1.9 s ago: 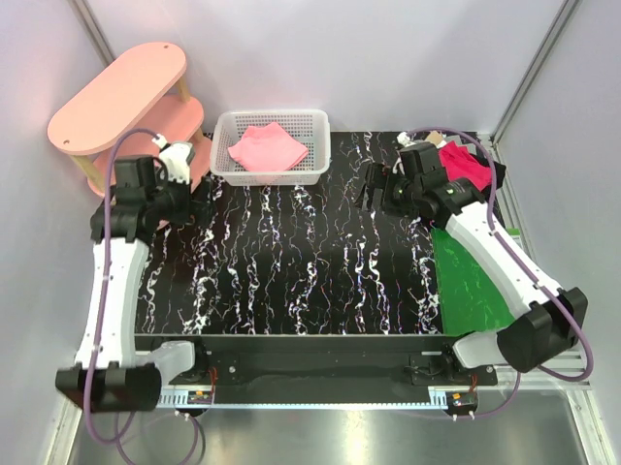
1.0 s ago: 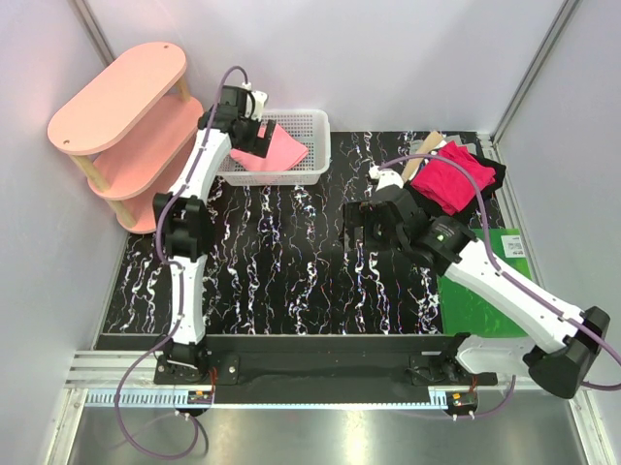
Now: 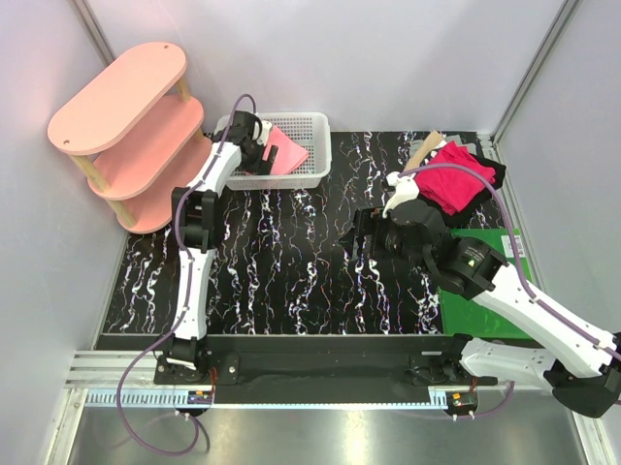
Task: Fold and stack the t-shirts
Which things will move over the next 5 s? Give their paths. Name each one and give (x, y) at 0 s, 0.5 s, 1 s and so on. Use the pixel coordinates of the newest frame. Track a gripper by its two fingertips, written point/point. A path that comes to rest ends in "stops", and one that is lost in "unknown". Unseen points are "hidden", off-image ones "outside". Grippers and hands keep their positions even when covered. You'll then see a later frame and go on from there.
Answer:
pink t-shirt: (271, 153) (271, 148) (270, 125) (301, 208) (356, 203) (327, 265) (313, 294) stops
robot's left gripper: (243, 170)/(266, 177) (257, 166)/(257, 166) (224, 71)/(225, 72) (277, 195)/(278, 196) (344, 203)/(345, 204) (260, 253)/(281, 263) (274, 207)/(294, 217) (269, 184)/(292, 191) (262, 188)/(285, 196) (294, 230)/(312, 246) (327, 264)/(341, 287)
robot's right gripper: (341, 239)/(369, 236) (343, 242)/(369, 238) (343, 254)/(366, 251) (349, 249)/(371, 246) (357, 246)/(378, 243) (360, 244)/(383, 241) (350, 247)/(375, 246) (355, 252)/(379, 252) (370, 269)/(392, 273) (352, 268)/(371, 272) (351, 266)/(353, 266)

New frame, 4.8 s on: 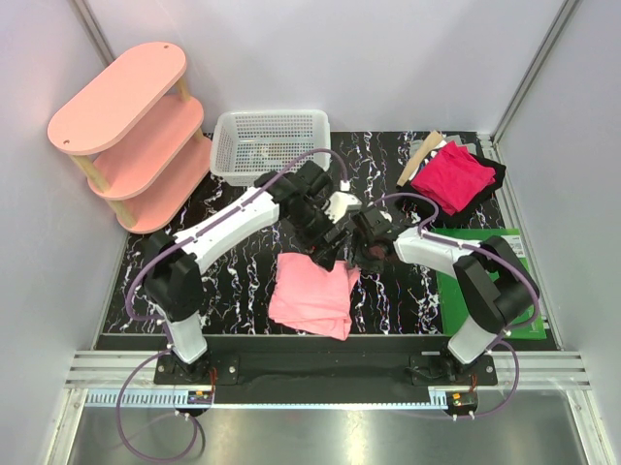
pink t-shirt: (313, 294) (315, 292) (316, 291) (314, 293) (314, 293) (314, 293) (305, 253) (293, 225) (294, 268) (309, 265) (329, 276)
robot's left gripper: (317, 248)/(332, 269) (331, 272)/(347, 294) (345, 273)/(356, 287) (310, 274)/(328, 284) (323, 287)/(344, 304) (337, 309)/(337, 309) (320, 265)/(320, 265) (214, 221)/(214, 221) (205, 260)/(205, 260) (200, 243)/(214, 254) (217, 248)/(243, 268)
robot's right gripper: (349, 267)/(363, 270) (354, 265)/(354, 265) (363, 264)/(363, 264) (352, 261)/(352, 261) (352, 261)/(352, 261) (355, 261)/(355, 261) (354, 255)/(354, 255) (369, 201)/(369, 201) (387, 212)/(387, 212) (389, 220)/(389, 220) (390, 230)/(390, 230)

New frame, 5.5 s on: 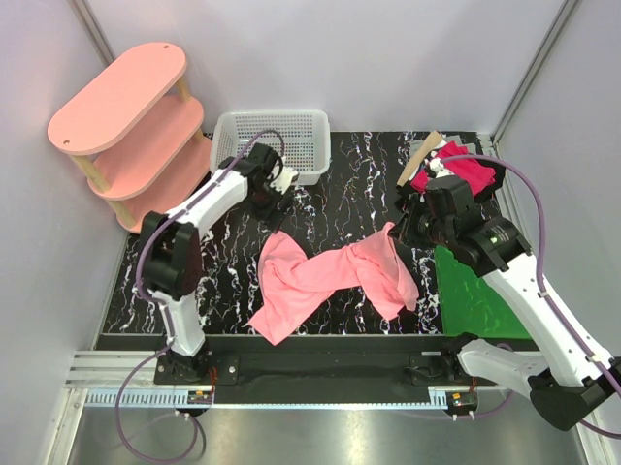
pink t-shirt: (328, 277) (328, 277) (326, 272) (317, 240) (313, 255) (311, 292) (294, 245) (320, 231) (312, 253) (305, 275) (301, 287)
robot's left gripper: (256, 218)/(277, 232) (267, 224)/(285, 236) (273, 234)/(282, 240) (270, 219)/(270, 219) (165, 164)/(165, 164) (163, 241)/(163, 241) (197, 169)/(197, 169) (192, 251)/(193, 252) (196, 259)/(221, 284) (240, 215)/(261, 229) (253, 223)/(268, 234)
robot's right gripper: (391, 232)/(391, 232) (393, 233)/(393, 233) (393, 234)/(393, 234) (394, 226)/(394, 226) (423, 198)/(423, 198) (430, 238)/(430, 238) (398, 201)/(398, 201) (404, 217)/(404, 217) (391, 225)/(391, 225) (384, 233)/(384, 233) (384, 231)/(384, 231)

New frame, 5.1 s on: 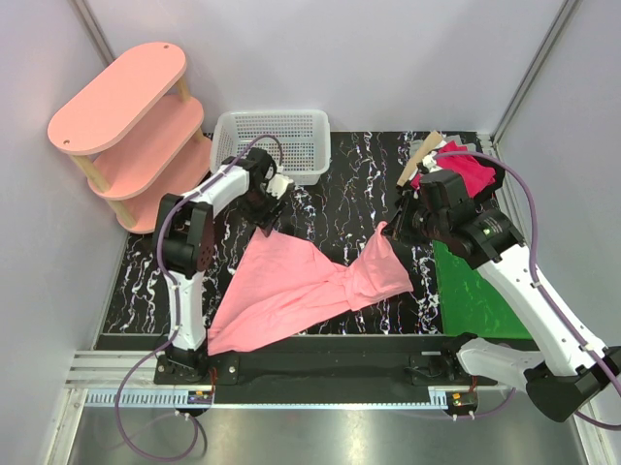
pink t-shirt: (301, 287) (301, 287) (284, 266) (282, 264) (294, 281) (300, 285) stops
robot's left gripper: (253, 225)/(268, 235) (259, 228)/(266, 233) (250, 218)/(250, 218) (184, 170)/(184, 170) (112, 190)/(112, 190) (179, 209)/(179, 209) (212, 195)/(212, 195) stops
robot's right gripper: (384, 231)/(384, 231) (385, 232)/(385, 232) (388, 224)/(388, 224) (409, 207)/(409, 207) (453, 240)/(453, 240) (417, 231)/(417, 231) (403, 204)/(403, 204) (387, 196)/(412, 210) (398, 225)/(408, 230) (392, 235)/(400, 240) (392, 239)/(399, 244)

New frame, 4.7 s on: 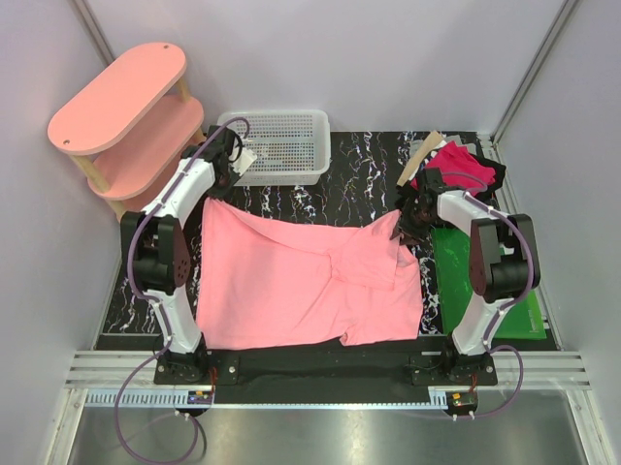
pink t-shirt: (301, 282) (301, 282) (302, 277) (304, 263) (305, 260) (305, 265) (306, 277) (307, 284) (306, 261) (306, 261) (307, 270)
robot's left gripper: (213, 196)/(213, 196) (213, 194)/(213, 194) (213, 195)/(213, 195) (209, 169)/(209, 169) (206, 183)/(206, 183) (192, 185)/(192, 185) (186, 237)/(186, 237) (193, 250)/(193, 250) (195, 187)/(195, 187) (192, 226)/(192, 226) (187, 225)/(187, 225)
robot's right gripper: (392, 238)/(400, 242) (394, 242)/(396, 243) (394, 234)/(394, 234) (394, 194)/(394, 194) (397, 181)/(397, 181) (406, 195)/(406, 195) (411, 245)/(411, 245) (407, 265)/(407, 265) (399, 186)/(399, 186) (401, 223)/(401, 223) (407, 233)/(407, 233)

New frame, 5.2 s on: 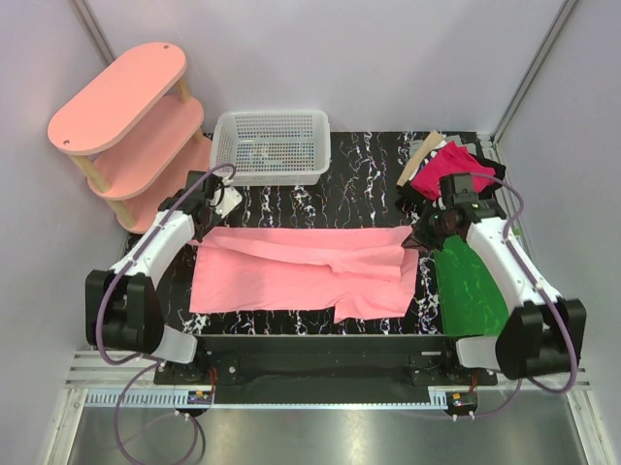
pink t-shirt: (307, 270) (306, 271) (306, 271) (306, 270) (306, 263) (307, 255) stops
robot's left gripper: (191, 231)/(191, 231) (194, 251)/(195, 253) (191, 226)/(205, 238) (201, 232)/(212, 241) (207, 225)/(215, 232) (195, 211)/(203, 216) (222, 236)/(228, 243) (223, 236)/(229, 242) (222, 240)/(228, 246) (220, 241)/(226, 248) (219, 245)/(225, 251)
robot's right gripper: (404, 244)/(404, 244) (394, 236)/(410, 245) (398, 232)/(410, 238) (401, 234)/(407, 237) (397, 216)/(402, 218) (392, 196)/(410, 204) (340, 257)/(352, 252) (344, 264)/(353, 259) (336, 258)/(344, 254) (339, 257)/(342, 256) (343, 255)/(344, 255)

